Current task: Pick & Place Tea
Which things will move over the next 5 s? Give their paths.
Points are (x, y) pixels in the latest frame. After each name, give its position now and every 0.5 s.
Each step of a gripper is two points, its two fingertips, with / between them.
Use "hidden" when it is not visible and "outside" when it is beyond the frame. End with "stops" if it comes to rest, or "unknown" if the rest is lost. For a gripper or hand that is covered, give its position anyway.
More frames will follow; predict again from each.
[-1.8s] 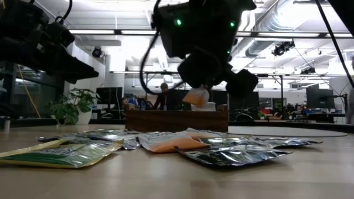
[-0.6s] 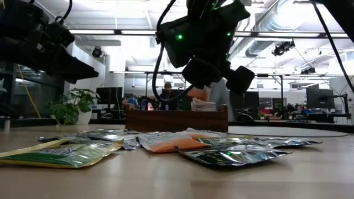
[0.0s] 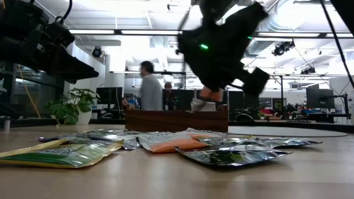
orange and white tea packet: (211, 93) (212, 96) (210, 96) (206, 94) (205, 98) (204, 101) (205, 104) (204, 104) (204, 107) (204, 109) (204, 109)
robot's right gripper: (222, 80)/(222, 80) (227, 84)/(227, 84) (216, 92)/(216, 92) (212, 86)/(212, 86) (209, 90)/(209, 90) (209, 93)/(209, 93) (209, 96)/(209, 96) (209, 96)/(207, 96) (213, 94)/(207, 89) (217, 77)/(213, 70) (210, 62)/(212, 55)

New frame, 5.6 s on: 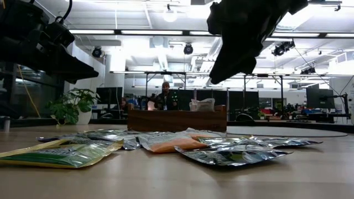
orange and white tea packet: (202, 135) (202, 135) (202, 135) (201, 135) (199, 134) (197, 133) (204, 115) (206, 88) (208, 92) (209, 99) (209, 102)
robot's right gripper: (212, 78)/(213, 83) (224, 129)/(225, 130) (220, 128)/(221, 128) (219, 129)/(220, 128) (216, 148)/(218, 145) (218, 148)/(219, 147) (218, 114)/(218, 114) (216, 83)/(216, 83) (215, 87)/(215, 87) (216, 90)/(216, 90) (217, 91)/(217, 91)

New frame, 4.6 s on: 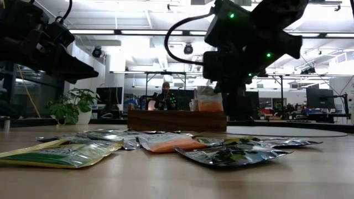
orange and white tea packet: (210, 101) (208, 102) (207, 104) (206, 107) (206, 110) stops
robot's right gripper: (216, 90)/(216, 90) (216, 92)/(216, 92) (212, 95)/(212, 95) (210, 99)/(210, 99) (213, 101)/(213, 100) (213, 103)/(213, 98) (213, 103)/(213, 94) (212, 86)/(213, 78) (211, 90)/(213, 85) (233, 80)/(230, 85) (252, 106)/(245, 112)

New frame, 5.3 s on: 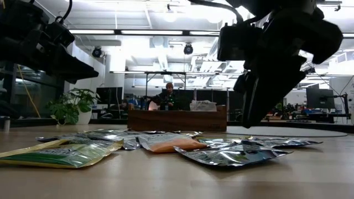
orange and white tea packet: (171, 143) (171, 143) (170, 143) (168, 143) (164, 145) (149, 147) (141, 148) (139, 147) (134, 151) stops
green and yellow tea packet: (227, 142) (227, 142) (226, 143) (223, 143) (216, 144) (206, 149) (202, 151) (207, 143) (212, 146) stops
black foil tea packet: (232, 155) (232, 155) (231, 156) (229, 156) (226, 159) (226, 169) (243, 173) (256, 171) (261, 171) stops
black foil tea packet: (285, 143) (285, 143) (284, 142) (282, 142) (275, 143) (263, 140) (258, 138) (251, 141) (247, 142) stops
green and yellow tea packet: (60, 154) (60, 154) (60, 154) (60, 154) (60, 154) (57, 154) (54, 153) (53, 153) stops
robot's right gripper: (252, 125)/(246, 128) (255, 125)/(247, 130) (261, 143)/(252, 144) (252, 142)/(247, 143) (235, 132)/(233, 137) (229, 141)/(227, 148) (224, 155)/(224, 157) (214, 143)/(214, 143) (200, 84)/(200, 84) (207, 82)/(207, 82) (205, 81)/(204, 86)

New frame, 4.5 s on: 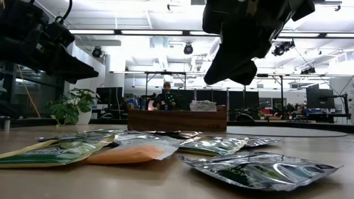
robot's left gripper: (95, 68)/(91, 63) (95, 68)/(91, 63) (96, 66)/(91, 62) (99, 63)/(96, 58) (99, 68)/(98, 63) (100, 62)/(98, 56) (103, 66)/(100, 59) (118, 74)/(115, 69) (162, 89)/(161, 86) (176, 58)/(177, 57) (238, 95)/(239, 95)
robot's right gripper: (207, 82)/(207, 82) (205, 81)/(204, 86) (206, 81)/(205, 86) (205, 82)/(204, 86) (205, 82)/(204, 86) (206, 83)/(205, 87) (216, 96)/(214, 98) (227, 107)/(225, 108) (246, 105)/(243, 104) (247, 93)/(245, 93) (266, 76)/(263, 79)

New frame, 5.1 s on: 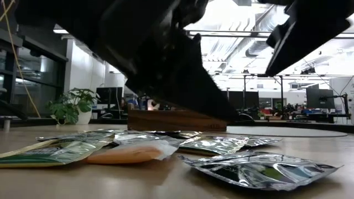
green and yellow tea packet: (212, 146) (212, 146) (212, 146) (218, 146) (219, 146) (220, 145) (222, 144) (224, 141) (227, 135) (228, 118) (221, 89)
black foil tea packet: (247, 142) (251, 142) (254, 141) (254, 141) (250, 141) (247, 143) (246, 144) stops
robot's left gripper: (237, 95)/(238, 94) (213, 122)/(214, 122) (208, 147)/(208, 147) (212, 157)/(213, 158) (212, 158)/(213, 158) (212, 159)/(213, 160) (213, 158)/(213, 159) (214, 159)/(215, 159) (204, 116)/(204, 116) (199, 103)/(200, 104) (154, 77)/(154, 76)
robot's right gripper: (273, 72)/(269, 75) (278, 46)/(274, 52) (256, 116)/(255, 118) (241, 125)/(241, 131) (232, 128)/(234, 136) (220, 136)/(221, 150) (227, 146)/(226, 150) (227, 143)/(227, 144) (228, 141)/(228, 141) (226, 105)/(226, 105) (225, 79)/(225, 79)

